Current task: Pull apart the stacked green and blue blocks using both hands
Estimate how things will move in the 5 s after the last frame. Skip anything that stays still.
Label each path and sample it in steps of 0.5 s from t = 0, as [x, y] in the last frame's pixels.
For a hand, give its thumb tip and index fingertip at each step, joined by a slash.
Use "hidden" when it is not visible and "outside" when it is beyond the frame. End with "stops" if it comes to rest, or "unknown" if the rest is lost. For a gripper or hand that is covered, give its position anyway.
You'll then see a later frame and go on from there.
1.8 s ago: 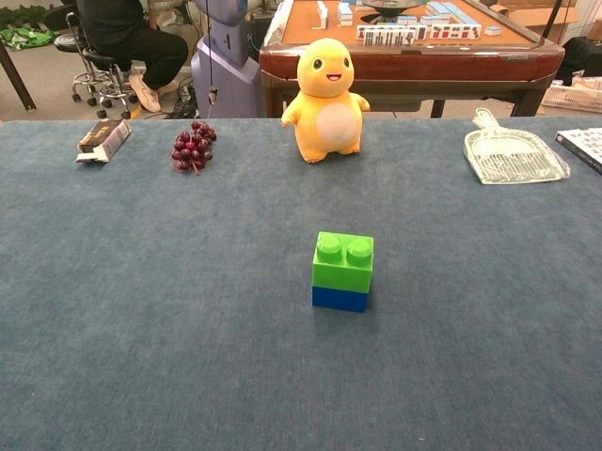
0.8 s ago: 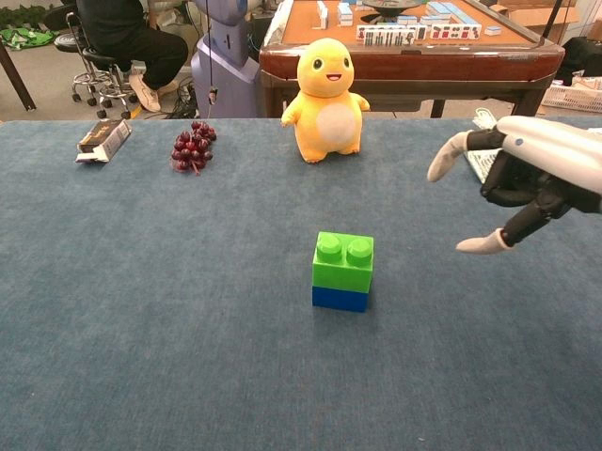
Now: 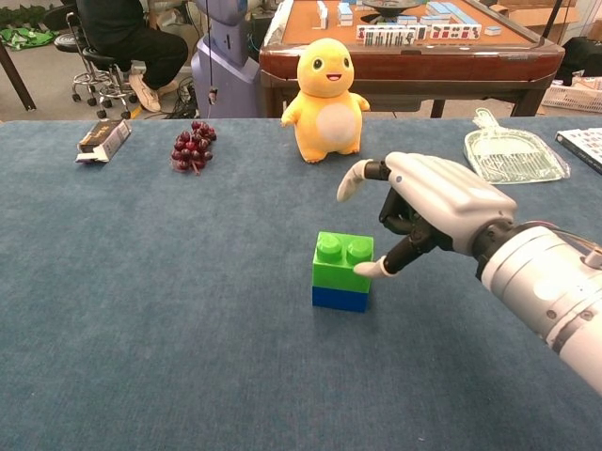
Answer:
green toy block: [343, 262] [343, 262] [351, 256] [355, 252] [357, 250] [357, 250] [358, 250] [356, 212] [345, 123] [305, 70] [259, 53]
blue toy block: [341, 283] [341, 283] [349, 276] [352, 272] [354, 271] [354, 271] [356, 271] [353, 233] [337, 151] [296, 105] [251, 94]
left robot hand: outside outside outside outside outside outside outside outside [29, 116]/[64, 37] [97, 117]/[129, 46] [176, 118]/[200, 55]
right robot hand: [356, 270]/[340, 199] [338, 280]/[324, 211] [352, 272]/[341, 206] [371, 266]/[358, 207] [374, 264]/[359, 209] [367, 269]/[351, 217] [365, 271]/[352, 224] [362, 233]/[352, 187] [351, 147]/[345, 93] [309, 96]/[308, 37] [261, 81]/[264, 21]

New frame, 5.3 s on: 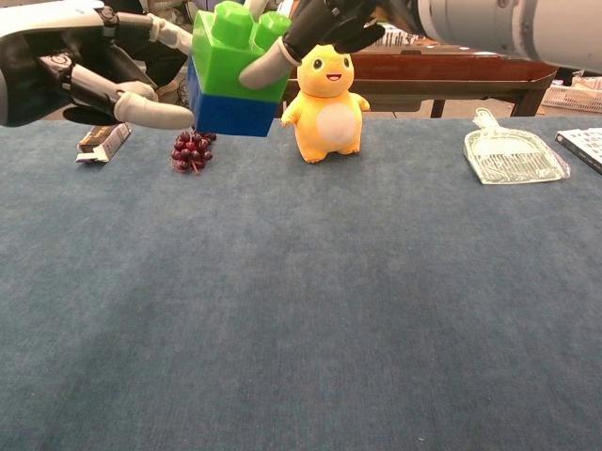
green toy block: [242, 52] [222, 50] [216, 47] [214, 48] [221, 39] [250, 35] [345, 104] [393, 199] [393, 243] [403, 244] [403, 244]
blue toy block: [233, 93] [213, 93] [212, 92] [208, 95] [205, 99] [210, 117] [222, 156] [248, 177] [290, 194] [346, 207] [347, 207]
left robot hand: [192, 119]/[207, 56] [201, 116]/[203, 49] [207, 112]/[206, 48] [204, 114]/[201, 51] [203, 120]/[197, 57] [207, 142]/[202, 80] [221, 181]/[228, 120] [249, 200]/[254, 143] [182, 172]/[192, 99] [98, 149]/[111, 60] outside
right robot hand: [242, 80]/[247, 20] [218, 77]/[227, 19] [209, 72]/[219, 20] [210, 74]/[219, 21] [217, 62]/[228, 13] [246, 54]/[258, 14] [344, 126]/[347, 74] [395, 218]/[389, 174] [420, 204]/[407, 142] [480, 173]/[465, 116] [581, 141]/[567, 91]

